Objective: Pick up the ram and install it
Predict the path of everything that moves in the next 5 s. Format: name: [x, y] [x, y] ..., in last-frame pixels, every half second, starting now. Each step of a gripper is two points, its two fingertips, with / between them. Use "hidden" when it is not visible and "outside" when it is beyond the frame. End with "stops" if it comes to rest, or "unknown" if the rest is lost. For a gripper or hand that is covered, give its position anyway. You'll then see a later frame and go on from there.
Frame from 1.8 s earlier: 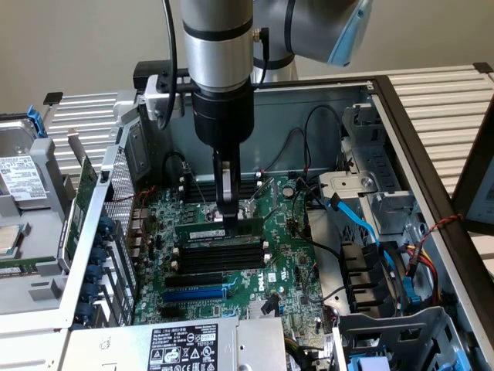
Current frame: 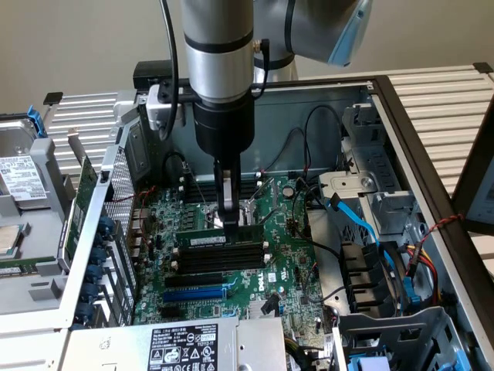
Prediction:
green RAM stick: [220, 237] [220, 239] [221, 240] [221, 241] [221, 242] [221, 243] [221, 244] [221, 245] stops
black gripper: [232, 242]/[232, 238] [232, 244]/[232, 240] [232, 245]/[232, 241] [232, 246]/[232, 242] [233, 246]/[233, 243] [233, 247]/[233, 243] [233, 248]/[233, 244] [233, 249]/[233, 246] stops

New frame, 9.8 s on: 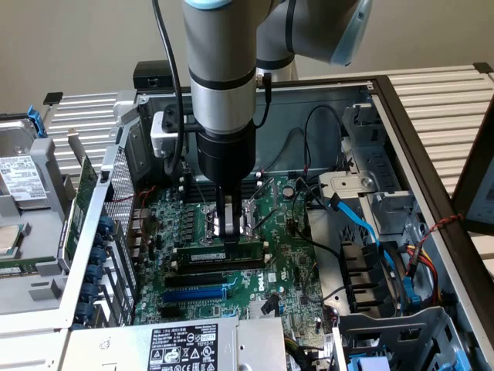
black gripper: [232, 258]/[232, 254] [232, 259]/[232, 255] [232, 259]/[232, 255] [232, 260]/[232, 256] [230, 262]/[230, 251] [230, 258]/[229, 247] [229, 250]/[228, 243] [229, 248]/[228, 243] [228, 246]/[228, 243] stops

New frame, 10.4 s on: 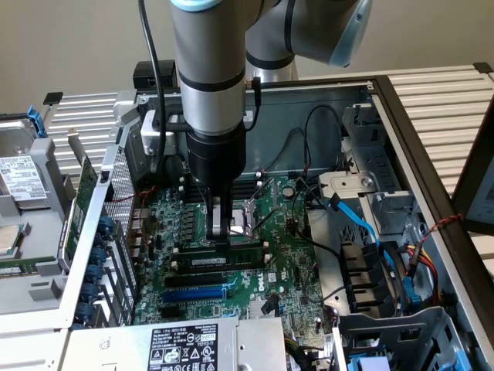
black gripper: [223, 252]/[223, 249] [223, 252]/[223, 249] [223, 253]/[223, 250] [223, 253]/[223, 250] [223, 253]/[223, 250] [223, 253]/[223, 250] [222, 248]/[222, 245] [222, 244]/[222, 241] stops

